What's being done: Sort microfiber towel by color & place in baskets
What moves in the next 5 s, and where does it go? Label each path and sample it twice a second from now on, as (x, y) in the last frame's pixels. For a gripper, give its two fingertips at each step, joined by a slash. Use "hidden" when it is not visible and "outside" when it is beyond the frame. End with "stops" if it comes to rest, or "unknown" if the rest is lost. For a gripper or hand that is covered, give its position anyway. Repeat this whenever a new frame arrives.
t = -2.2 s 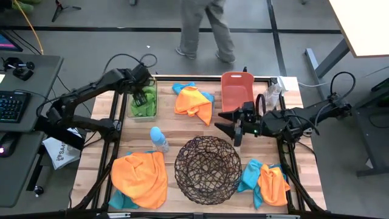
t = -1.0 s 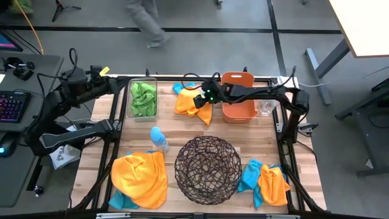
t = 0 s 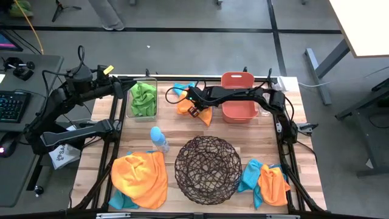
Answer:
orange towel: (195, 105) (194, 88) (234, 82) (234, 98) (236, 103) stops
orange towel: (273, 186) (273, 186) (273, 186) (273, 186) (273, 186) (273, 186) (273, 186) (273, 186) (273, 186) (257, 154) (231, 101)
robot's left gripper: (133, 79)/(136, 81) (127, 74)/(128, 77) (126, 73)/(128, 76) (125, 71)/(126, 74) (125, 71)/(127, 74) (125, 71)/(126, 74) (125, 71)/(127, 74) (125, 70)/(126, 73) (125, 69)/(126, 72) (124, 67)/(125, 71) (122, 66)/(123, 69)
robot's right gripper: (198, 105)/(199, 104) (203, 85)/(204, 84) (246, 71)/(246, 71) (243, 92)/(243, 92) (235, 98)/(237, 97) (238, 102)/(246, 97) (265, 164)/(271, 158) (271, 176)/(278, 169) (271, 176)/(277, 169) (269, 176)/(269, 175) (246, 101)/(246, 101)

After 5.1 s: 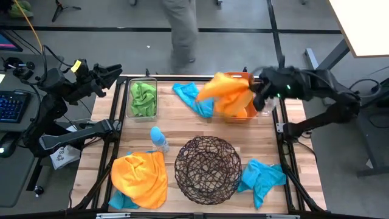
orange towel: (226, 91) (251, 87) (237, 91) (236, 97) (238, 99) stops
orange towel: (142, 178) (142, 178) (142, 178) (142, 178) (142, 178) (142, 178) (142, 178) (142, 178) (142, 178) (142, 178) (163, 154)
robot's left gripper: (122, 66)/(123, 69) (121, 64)/(121, 67) (121, 64)/(121, 67) (121, 64)/(121, 67) (121, 64)/(121, 67) (146, 99)/(145, 102) (123, 137)/(127, 141) (118, 153)/(122, 160) (123, 159)/(128, 164) (124, 158)/(124, 159) (112, 105)/(112, 105)
robot's right gripper: (248, 88)/(248, 88) (238, 76)/(238, 76) (249, 77)/(249, 77) (239, 93)/(239, 93) (234, 96)/(239, 92) (231, 81)/(239, 74) stops

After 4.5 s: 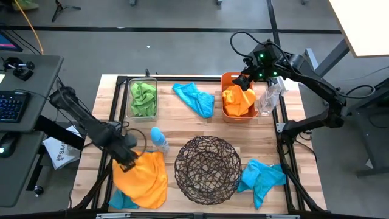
orange towel: (142, 178) (163, 154) (184, 130) (212, 101) (245, 68) (242, 88) (244, 105) (244, 106) (242, 102) stops
robot's left gripper: (124, 158)/(124, 159) (112, 105)/(112, 105) (161, 94)/(161, 94) (222, 75)/(222, 75) (250, 58)/(250, 58) (243, 89)/(243, 89) (254, 107)/(254, 107) (238, 61)/(238, 61) (247, 96)/(247, 96) (236, 88)/(239, 91) (211, 85)/(215, 92)
robot's right gripper: (232, 82)/(240, 74) (232, 81)/(241, 73) (228, 77)/(236, 69) (235, 60)/(239, 49) (246, 57)/(250, 45) (246, 62)/(251, 49) (247, 60)/(252, 46) (247, 62)/(252, 48) (247, 62)/(253, 49) (247, 63)/(254, 50) (241, 77)/(249, 65)

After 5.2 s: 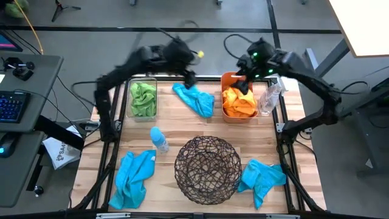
blue towel: (195, 99) (195, 99) (195, 99) (195, 113) (197, 146) (205, 165) (210, 177) stops
robot's left gripper: (190, 66)/(195, 75) (156, 46)/(164, 55) (152, 52)/(160, 61) (143, 42)/(151, 53) (143, 44)/(150, 55) (149, 44)/(155, 56) (147, 48)/(151, 61) (144, 58)/(146, 72) (155, 68)/(155, 80) (178, 92)/(180, 104) (151, 89)/(147, 102)
robot's right gripper: (230, 87)/(235, 76) (196, 108)/(202, 99) (195, 111)/(204, 103) (197, 110)/(197, 109) (210, 131)/(210, 131) (216, 167)/(216, 164) (224, 178)/(227, 171) (263, 192)/(265, 178) (260, 188)/(264, 176) (256, 180)/(258, 168) (257, 180)/(258, 179)

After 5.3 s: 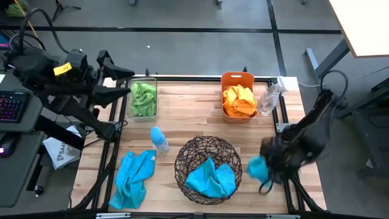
blue towel: (263, 168) (219, 153) (206, 168) (205, 174) (202, 173) stops
blue towel: (132, 180) (132, 180) (132, 180) (132, 180) (132, 180) (132, 180) (133, 181) (140, 182) (165, 178) (211, 161) (210, 160)
robot's left gripper: (135, 74)/(131, 89) (137, 81)/(134, 95) (138, 85)/(136, 98) (144, 96)/(144, 107) (141, 141)/(145, 151) (127, 191)/(134, 197) (126, 179)/(135, 183) (135, 183)/(136, 183) (157, 177)/(157, 177) (213, 165)/(213, 165) (215, 163)/(215, 163)
robot's right gripper: (262, 166)/(262, 166) (224, 152)/(224, 152) (202, 163)/(202, 157) (219, 170)/(219, 157) (248, 171)/(249, 157) (248, 172)/(252, 161) (244, 167)/(248, 157) (243, 167)/(247, 157) (244, 173)/(246, 162) (237, 161)/(238, 153) (240, 149)/(240, 140)

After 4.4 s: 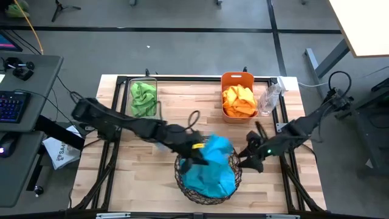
blue towel: (211, 179) (211, 179) (211, 179) (211, 179) (211, 179) (211, 179) (211, 179) (210, 181) (206, 185) stops
robot's left gripper: (207, 164)/(207, 164) (214, 164)/(214, 164) (210, 161)/(210, 163) (204, 149)/(202, 155) (202, 165)/(200, 171) (180, 121)/(178, 129) (170, 116)/(169, 124) (156, 103)/(156, 111) (154, 99)/(155, 107) (155, 105)/(156, 113) (154, 114)/(154, 116)
robot's right gripper: (237, 166)/(238, 158) (241, 150)/(240, 141) (239, 147)/(239, 138) (239, 147)/(239, 137) (233, 132)/(236, 126) (218, 128)/(224, 126) (213, 132)/(213, 132) (212, 148)/(212, 148) (213, 163)/(213, 163) (215, 156)/(215, 156) (222, 137)/(222, 137)

